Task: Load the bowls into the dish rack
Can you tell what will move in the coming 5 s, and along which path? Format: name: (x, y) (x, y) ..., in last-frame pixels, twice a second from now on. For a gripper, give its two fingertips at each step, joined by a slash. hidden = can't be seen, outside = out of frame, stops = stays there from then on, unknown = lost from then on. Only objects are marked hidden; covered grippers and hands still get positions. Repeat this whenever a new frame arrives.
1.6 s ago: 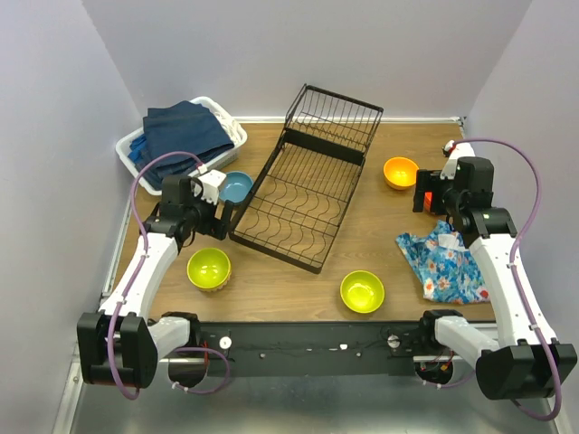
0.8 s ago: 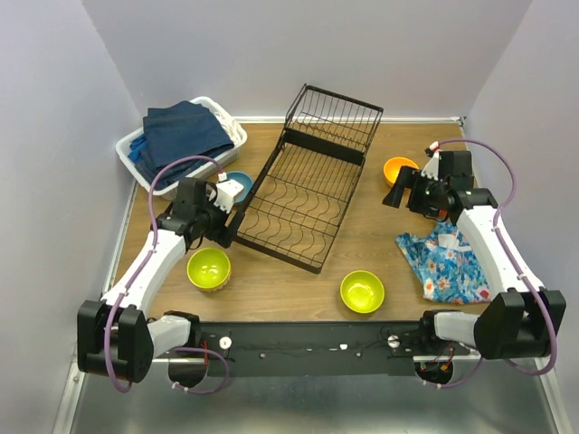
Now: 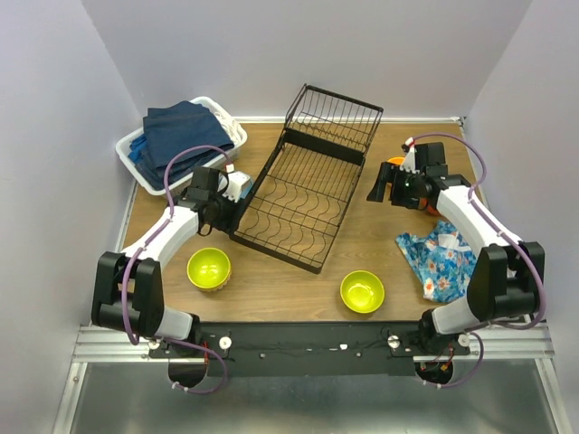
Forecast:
black wire dish rack: (308, 179) (310, 180) (312, 181) (316, 181) (318, 180) (320, 180) (323, 179) (329, 178) stops
robot's left gripper: (225, 219)/(238, 226) (234, 224)/(236, 224) (243, 231)/(243, 231) (253, 235)/(253, 235) (260, 242)/(260, 242) (263, 243)/(263, 243) (268, 243)/(268, 243) (279, 243)/(279, 243) (286, 244)/(304, 245) (268, 213)/(286, 219) (240, 190)/(254, 204)
robot's right gripper: (368, 198)/(390, 202) (360, 191)/(381, 194) (357, 192)/(377, 194) (365, 201)/(380, 204) (366, 202)/(376, 205) (363, 200)/(380, 204) (365, 204)/(370, 205) (374, 200)/(374, 200) (378, 198)/(378, 198) (376, 197)/(376, 197) (376, 181)/(398, 177)

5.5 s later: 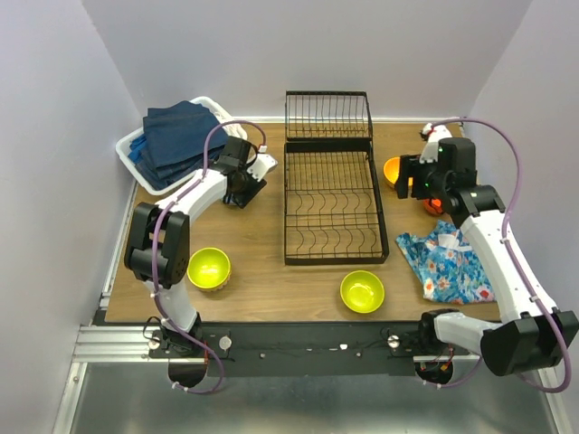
blue bowl: hidden (246, 185) (297, 162) (349, 191) (368, 187) (368, 193) stops
robot's left gripper: (236, 194)/(245, 203) (242, 202)/(242, 202) (299, 179)/(299, 179) (358, 190)/(358, 190) (367, 188)/(367, 188) (368, 188)/(368, 188) (368, 186)/(368, 186) (359, 193)/(362, 192) (330, 206)/(336, 205) (301, 237)/(303, 249) (347, 295)/(342, 306)
robot's right gripper: (395, 185)/(420, 182) (406, 188)/(431, 189) (407, 190)/(432, 191) (406, 193)/(430, 195) (412, 200)/(436, 202) (413, 200)/(437, 202) (412, 200)/(436, 202) (413, 199)/(438, 201) (420, 202)/(446, 205) (421, 202)/(448, 205) (419, 187)/(447, 190)

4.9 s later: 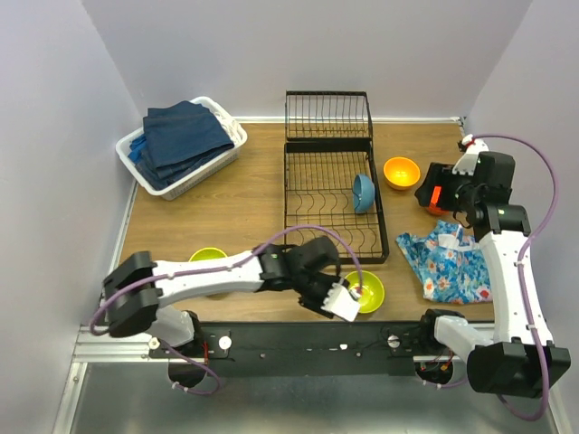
lime green bowl: (362, 291) (362, 291) (362, 291) (360, 269) (337, 162) (346, 176) (346, 184) (346, 190) (341, 193) stops
robot's left gripper: (335, 298)/(329, 310) (369, 302)/(365, 308) (360, 311)/(358, 314) (357, 300)/(357, 300) (345, 165)/(345, 165) (344, 169)/(344, 169) (348, 176)/(348, 176) (346, 183)/(346, 183) (345, 185)/(345, 184) (332, 200)/(341, 192) (309, 196)/(323, 193)
robot's right gripper: (417, 192)/(445, 195) (428, 184)/(457, 189) (427, 185)/(456, 190) (425, 188)/(453, 193) (424, 182)/(452, 188) (424, 184)/(451, 191) (424, 184)/(450, 191) (424, 182)/(450, 189) (423, 183)/(450, 189) (423, 185)/(449, 192) (423, 191)/(449, 197)

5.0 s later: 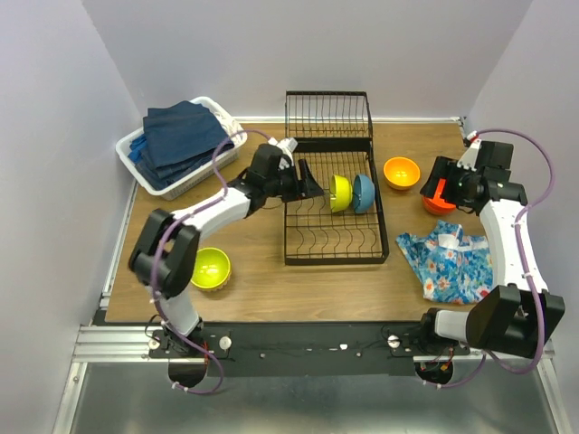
lime green bowl: (209, 269) hidden hidden hidden hidden (209, 266) (205, 254) (263, 206) (305, 185) (323, 185) (325, 191)
robot's left gripper: (309, 196)/(323, 193) (220, 234)/(229, 246) (204, 281)/(208, 294) (206, 283)/(208, 291) (208, 283)/(209, 289) (208, 285)/(209, 288) (212, 276)/(212, 276) (261, 218)/(261, 218) (311, 184)/(311, 184) (320, 183)/(320, 183) (321, 187)/(321, 187)
robot's right gripper: (423, 191)/(449, 197) (422, 193)/(449, 199) (419, 195)/(445, 202) (417, 196)/(443, 202) (417, 196)/(443, 202) (417, 196)/(443, 202) (416, 199)/(441, 206) (416, 198)/(441, 205) (419, 195)/(444, 202) stops

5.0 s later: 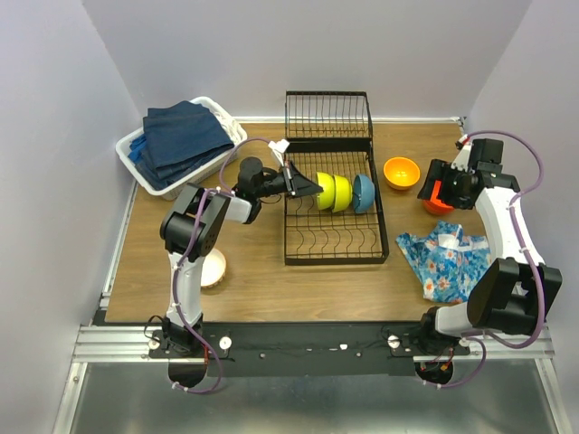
white bowl with dark stripes: (205, 268) (205, 268) (205, 268) (205, 268) (205, 268) hidden hidden hidden (289, 187) (299, 183) (302, 184)
robot's left gripper: (321, 187)/(321, 187) (319, 190)/(320, 190) (310, 200)/(313, 200) (303, 200)/(309, 203) (255, 212)/(263, 220) (216, 270)/(222, 282) (211, 280)/(214, 286) (214, 278)/(214, 278) (274, 204)/(274, 204) (298, 179)/(298, 179) (296, 177)/(296, 177)

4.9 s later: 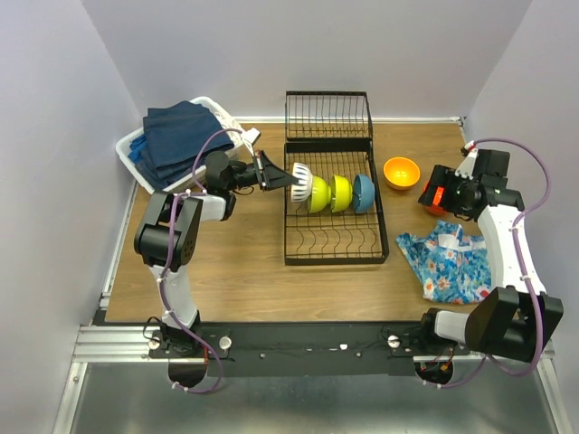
white bowl with dark stripes: (302, 183) (299, 190) stops
robot's left gripper: (297, 178)/(297, 178) (295, 184)/(295, 184) (293, 187)/(293, 187) (288, 193)/(291, 192) (273, 193)/(278, 194) (321, 148)/(327, 161) (315, 183)/(322, 194) (288, 200)/(295, 212) (289, 186)/(296, 198) (290, 190)/(297, 202) (290, 193)/(297, 204)
robot's right gripper: (421, 200)/(448, 207) (422, 196)/(449, 203) (422, 196)/(448, 203) (421, 195)/(448, 202) (424, 193)/(451, 199) (435, 186)/(463, 193) (434, 158)/(454, 163) (435, 175)/(453, 180) (451, 191)/(470, 197) (455, 195)/(468, 200) (457, 197)/(464, 200)

